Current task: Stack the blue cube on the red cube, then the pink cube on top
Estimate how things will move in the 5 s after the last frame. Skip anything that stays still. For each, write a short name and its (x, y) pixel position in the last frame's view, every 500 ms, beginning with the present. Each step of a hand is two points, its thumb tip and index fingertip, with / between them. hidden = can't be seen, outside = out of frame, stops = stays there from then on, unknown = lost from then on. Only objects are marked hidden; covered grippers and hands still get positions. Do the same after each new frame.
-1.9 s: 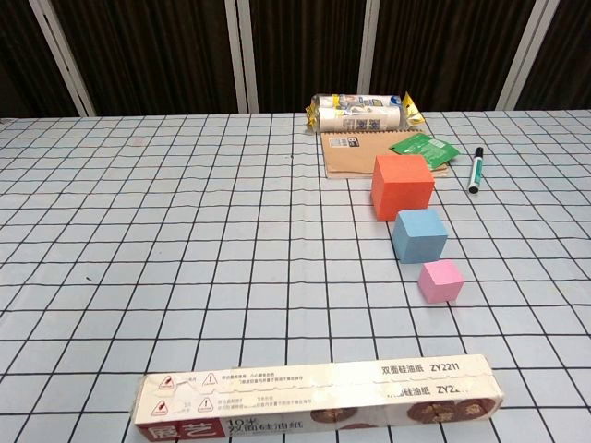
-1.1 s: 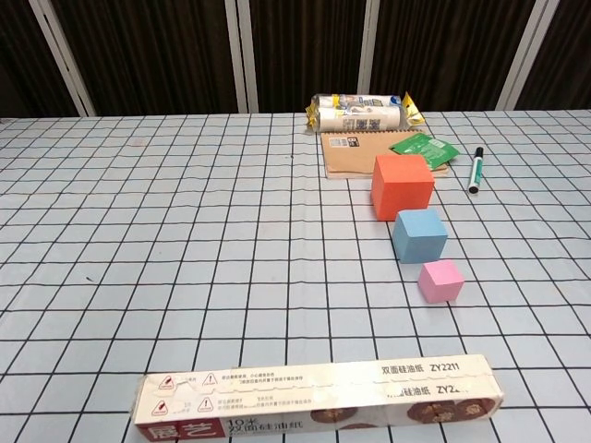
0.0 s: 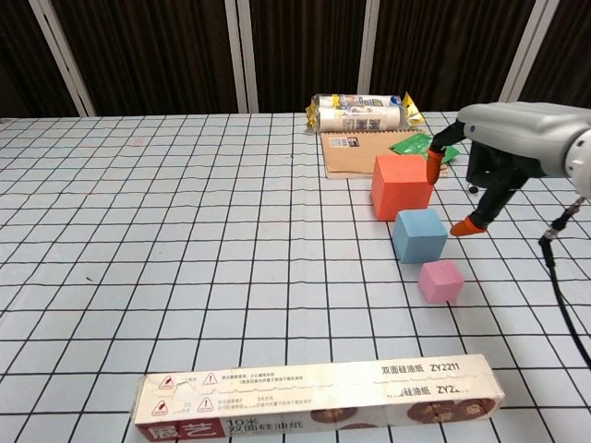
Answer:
blue cube: (419, 236) (419, 236) (419, 236) (419, 236) (419, 236) (419, 238) (428, 223) (443, 168) (420, 126) (375, 143) (380, 132)
robot hand with orange fingertips: (452, 232)/(431, 183) (431, 226)/(415, 182) (423, 245)/(406, 202) (419, 247)/(404, 205) (422, 248)/(408, 209) (417, 252)/(406, 215) (425, 237)/(417, 199) (438, 181)/(432, 141) (413, 138)/(408, 99) (369, 153)/(363, 119) (376, 142)/(366, 109)

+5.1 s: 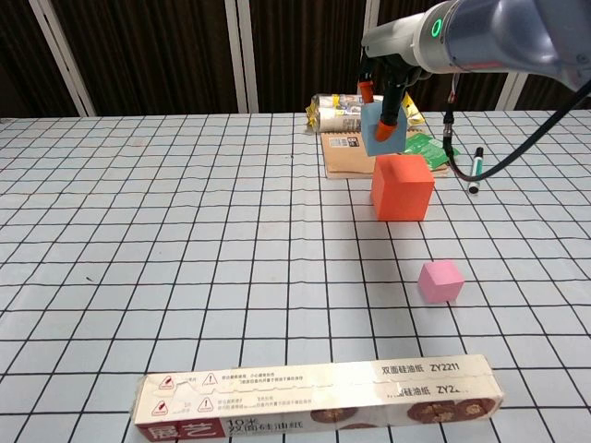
blue cube: (383, 128) (402, 137) (404, 142) (403, 148) (404, 149) (405, 151) stops
robot hand with orange fingertips: (380, 138)/(369, 105) (398, 147)/(387, 114) (401, 152)/(389, 120) (399, 157)/(388, 125) (400, 159)/(389, 128) (402, 161)/(390, 130) (403, 162)/(391, 131) (404, 163)/(391, 132) (406, 162)/(391, 132) (408, 164)/(392, 131) (418, 162)/(392, 122)

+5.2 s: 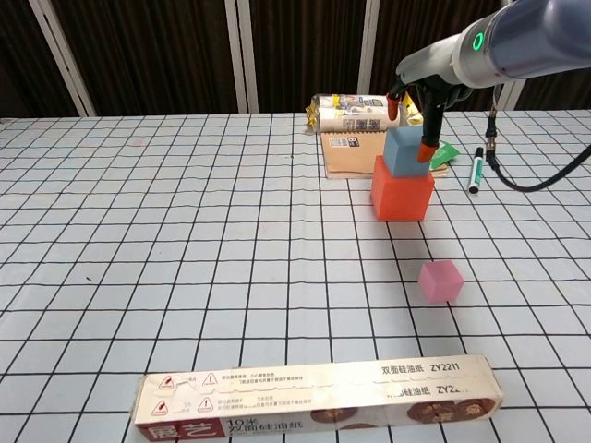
pink cube: (440, 281) (440, 281) (440, 281) (440, 281) (440, 281) (440, 281) (440, 281) (438, 279) (441, 268) (471, 207) (481, 124)
robot hand with orange fingertips: (422, 161)/(392, 118) (549, 107)/(512, 54) (589, 218)/(555, 163) (554, 284)/(521, 229) (497, 298)/(465, 246) (468, 295)/(442, 250) (459, 296)/(438, 257) (449, 289)/(436, 259) (449, 275)/(440, 248) (480, 213)/(472, 187) (489, 127)/(484, 103)

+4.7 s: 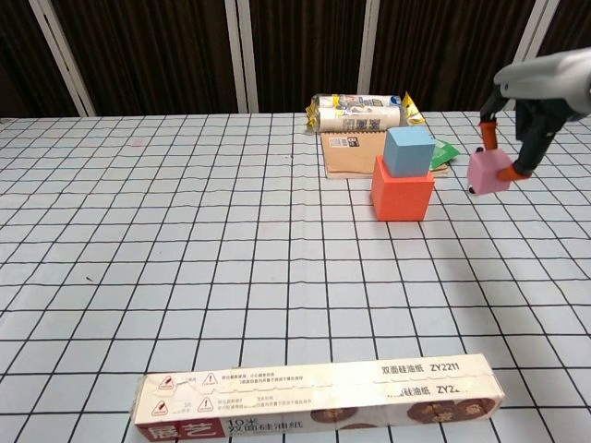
pink cube: (489, 172) (475, 92) (414, 101) (389, 108) (392, 110) (397, 114) (406, 118) (411, 120) stops
robot hand with orange fingertips: (500, 176)/(491, 150) (481, 94)/(478, 71) (419, 103)/(417, 80) (394, 110)/(391, 88) (398, 112)/(394, 92) (403, 116)/(399, 96) (412, 120)/(408, 100) (418, 122)/(413, 102) (416, 123)/(411, 104) (419, 124)/(412, 105) (419, 117)/(412, 105)

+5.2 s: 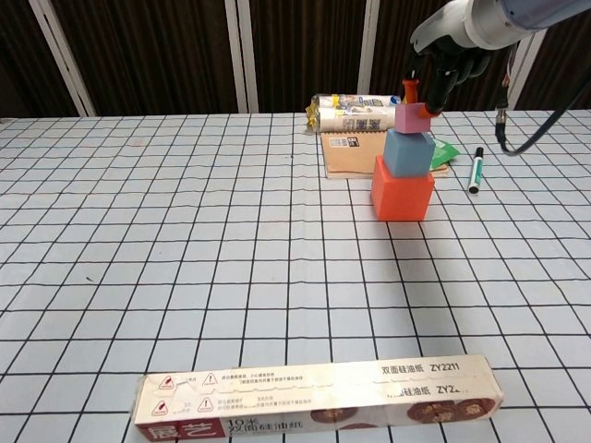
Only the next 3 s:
robot hand with orange fingertips: (419, 113)/(411, 105) (424, 118)/(411, 107) (437, 134)/(414, 105) (483, 132)/(450, 90) (589, 102)/(551, 57) outside outside

